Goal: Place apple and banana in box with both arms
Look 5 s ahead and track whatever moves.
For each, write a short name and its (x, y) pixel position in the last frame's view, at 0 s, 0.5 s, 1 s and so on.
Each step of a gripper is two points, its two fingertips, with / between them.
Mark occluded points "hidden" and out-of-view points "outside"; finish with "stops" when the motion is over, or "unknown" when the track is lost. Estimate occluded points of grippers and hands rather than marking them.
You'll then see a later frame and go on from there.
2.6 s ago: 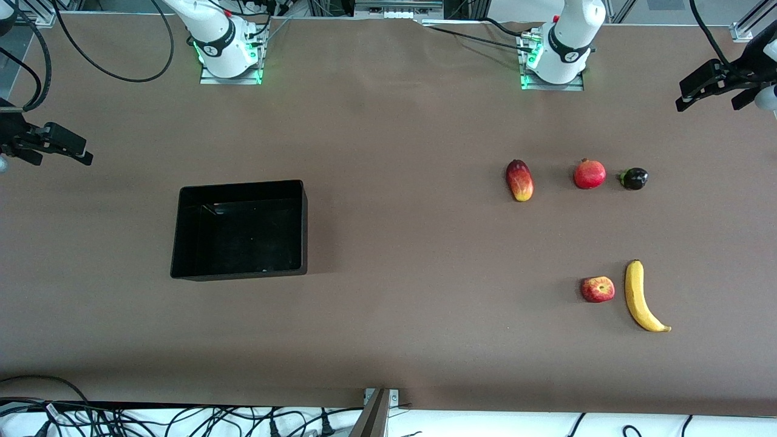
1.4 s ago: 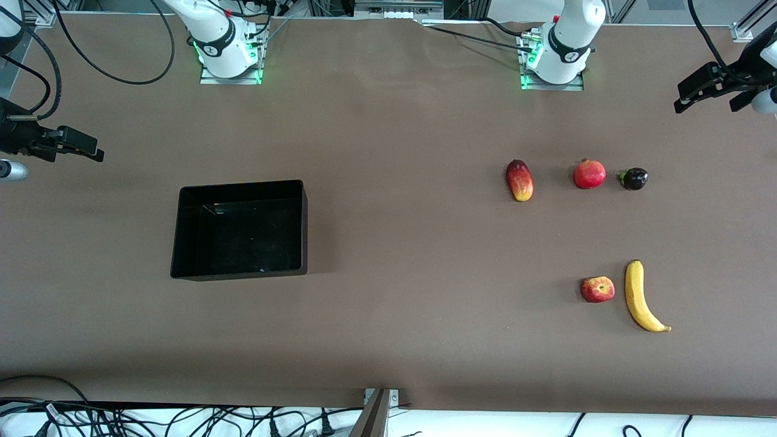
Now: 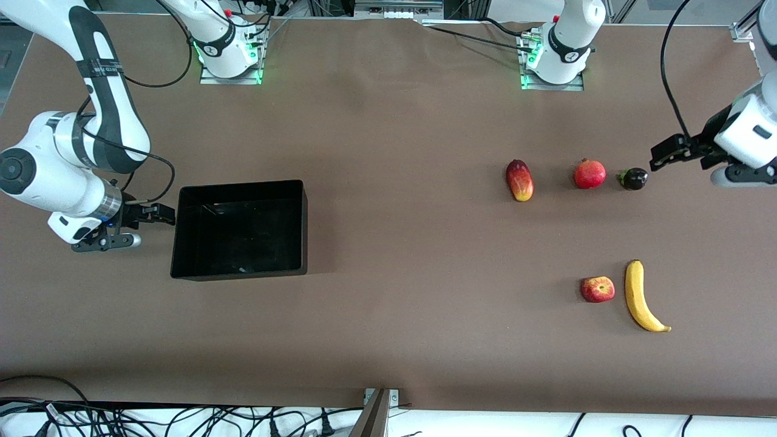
black box: (239, 229) (239, 229) (244, 233) (302, 245) (408, 246) (444, 243) (452, 243) stops
red-yellow apple: (597, 289) (597, 289) (597, 289) (597, 289) (597, 289) (597, 289) (597, 288) (583, 282) (526, 261) (469, 240) (439, 231)
robot's left gripper: (651, 169)/(698, 168) (613, 230)/(653, 227) (594, 261)/(631, 257) (584, 288)/(617, 283) (587, 292)/(619, 287) (588, 298)/(613, 293) (589, 298)/(610, 293) (583, 289)/(605, 284) (534, 250)/(558, 242) (463, 244)/(484, 235) (420, 241)/(440, 233)
robot's right gripper: (137, 225)/(171, 222) (175, 214)/(192, 212) (188, 218)/(189, 218) (239, 229)/(240, 228) (352, 220)/(353, 220) (383, 220)/(384, 220) (390, 220)/(398, 220) (348, 228)/(381, 230) (233, 232)/(273, 232) (115, 221)/(160, 213) (50, 201)/(96, 193)

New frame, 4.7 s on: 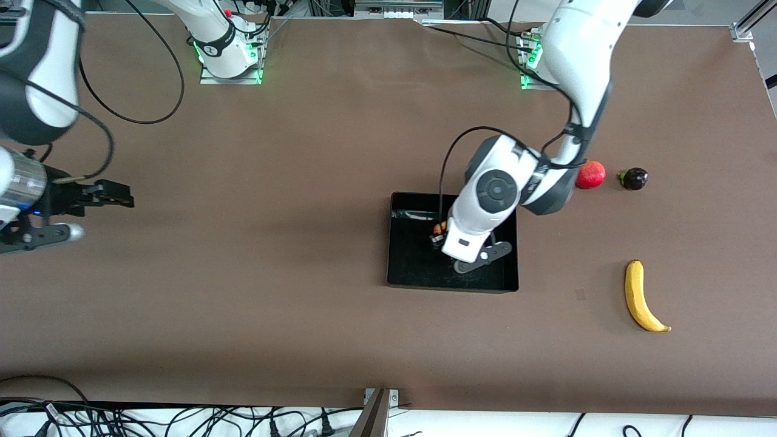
red-yellow apple: (446, 231) hidden hidden (433, 216) stops
yellow banana: (642, 297) (642, 297) (642, 297) (642, 297) (642, 297) (642, 297) (642, 297) (642, 297) (633, 292) (597, 279) (533, 259)
robot's left gripper: (439, 244)/(459, 236) (418, 237)/(437, 229) (419, 236)/(443, 227) (437, 234)/(467, 220) (514, 236)/(551, 226) (637, 279)/(674, 275) (636, 302)/(671, 299) (626, 306)/(659, 303) (631, 303)/(643, 302) (585, 286)/(598, 283) (512, 270)/(524, 265)
robot's right gripper: (84, 211)/(130, 203) (13, 179)/(60, 171) (13, 147)/(64, 138) (18, 155)/(69, 146) stops

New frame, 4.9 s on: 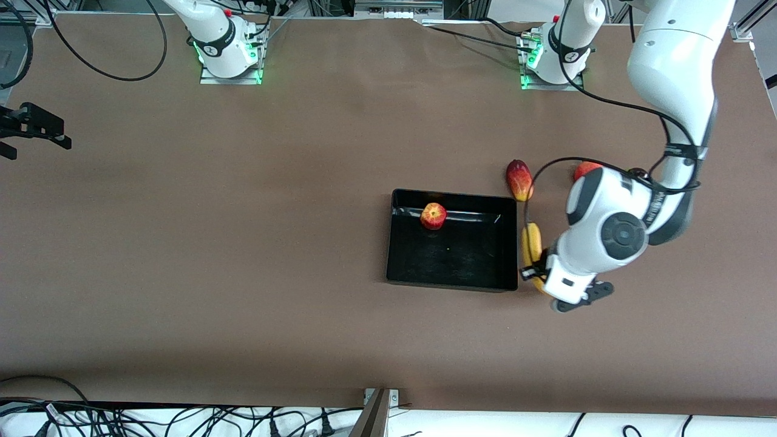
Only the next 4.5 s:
yellow banana: (538, 261) (502, 244) (469, 228) (474, 227) (474, 236) (475, 242) stops
robot's left gripper: (524, 273)/(536, 268) (461, 247)/(472, 242) (457, 238)/(468, 234) (460, 237)/(471, 234) (457, 247)/(468, 244) (459, 252)/(470, 250) (459, 252)/(480, 247) (492, 243)/(527, 231) (595, 200)/(640, 191) (688, 156)/(742, 150)

